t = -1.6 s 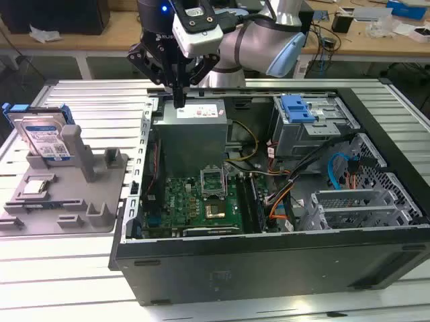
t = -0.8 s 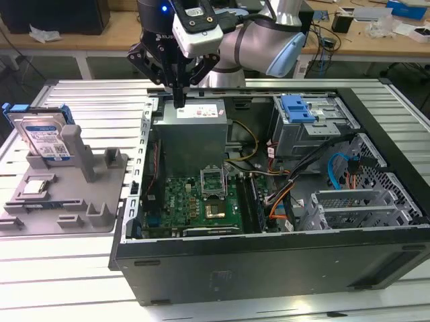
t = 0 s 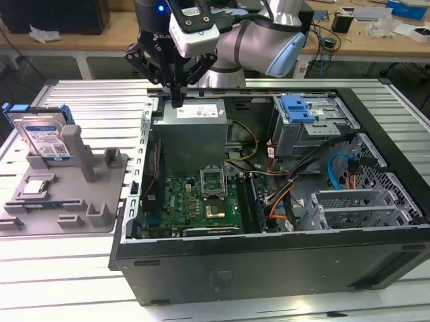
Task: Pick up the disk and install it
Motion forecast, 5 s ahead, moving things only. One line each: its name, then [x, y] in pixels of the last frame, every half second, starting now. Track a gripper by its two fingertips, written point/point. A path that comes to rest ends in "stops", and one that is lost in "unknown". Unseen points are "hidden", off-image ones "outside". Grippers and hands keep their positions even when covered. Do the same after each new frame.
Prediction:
gripper: [178, 106]/[177, 106] [165, 104]/[164, 104] [143, 102]/[143, 102] [126, 100]/[125, 100] [105, 99]/[104, 99] [94, 99]/[93, 99] [80, 98]/[80, 98] [69, 98]/[68, 98] [53, 94]/[53, 94] [44, 91]/[43, 91] [35, 88]/[34, 88]

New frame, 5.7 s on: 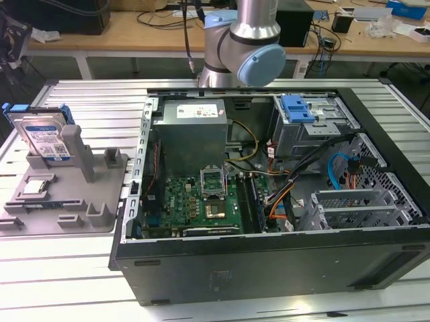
gripper: [18, 82]/[18, 82] [15, 81]/[15, 81] [15, 81]/[15, 81] [15, 81]/[15, 81] [17, 81]/[16, 81] [15, 81]/[15, 81] [14, 81]/[14, 81] [13, 81]/[13, 81] [12, 83]/[12, 83] [12, 84]/[12, 84] [16, 83]/[8, 87]

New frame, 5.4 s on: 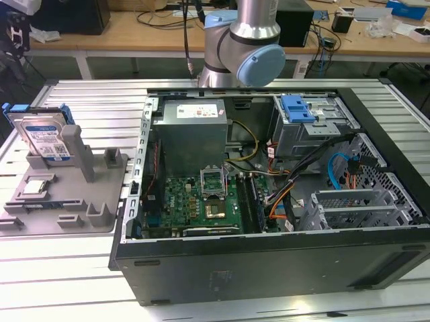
gripper: [20, 81]/[2, 90] [20, 81]/[2, 92] [18, 82]/[3, 93] [17, 82]/[5, 94] [16, 83]/[6, 94] [17, 83]/[6, 95] [19, 84]/[8, 95] [19, 86]/[8, 97] [19, 88]/[9, 99] [20, 89]/[10, 101] [20, 91]/[10, 102]

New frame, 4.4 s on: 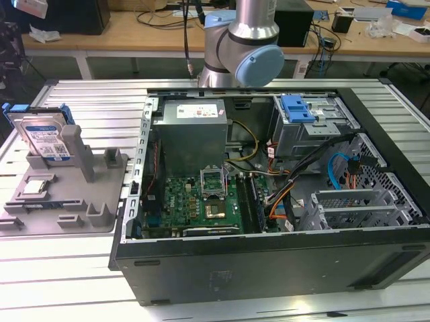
gripper: [20, 89]/[10, 100] [20, 91]/[10, 102] [21, 91]/[10, 103] [22, 94]/[12, 105] [22, 98]/[12, 110] [24, 100]/[14, 112] [25, 102]/[15, 114] [27, 105]/[17, 117] [28, 106]/[19, 118] [29, 108]/[19, 120] [29, 110]/[20, 122]

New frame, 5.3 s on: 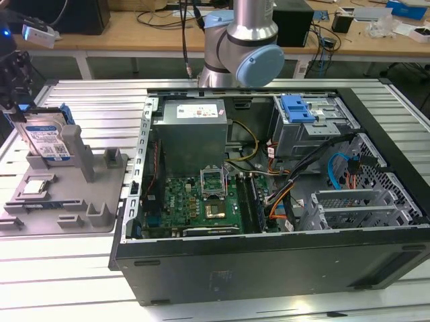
gripper: [29, 111]/[20, 123] [30, 112]/[21, 124] [31, 114]/[22, 126] [32, 116]/[23, 128] [33, 117]/[24, 129] [33, 117]/[24, 129] [33, 117]/[24, 129] stops

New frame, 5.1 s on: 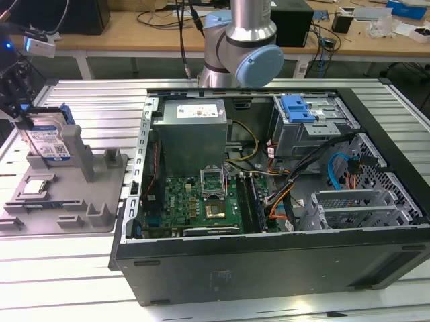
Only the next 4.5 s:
hard disk in blue caddy: [45, 136] [45, 136] [45, 136] [45, 136] [44, 133] [43, 130] [42, 127] [39, 122] [37, 118] [36, 115]
gripper: [33, 121]/[27, 130] [33, 122]/[27, 130] [33, 122]/[27, 130] [33, 122]/[27, 131] [33, 122]/[27, 130] [31, 118]/[25, 127] [28, 113]/[22, 122] [24, 107]/[18, 116] [21, 102]/[15, 110] [17, 95]/[10, 103]

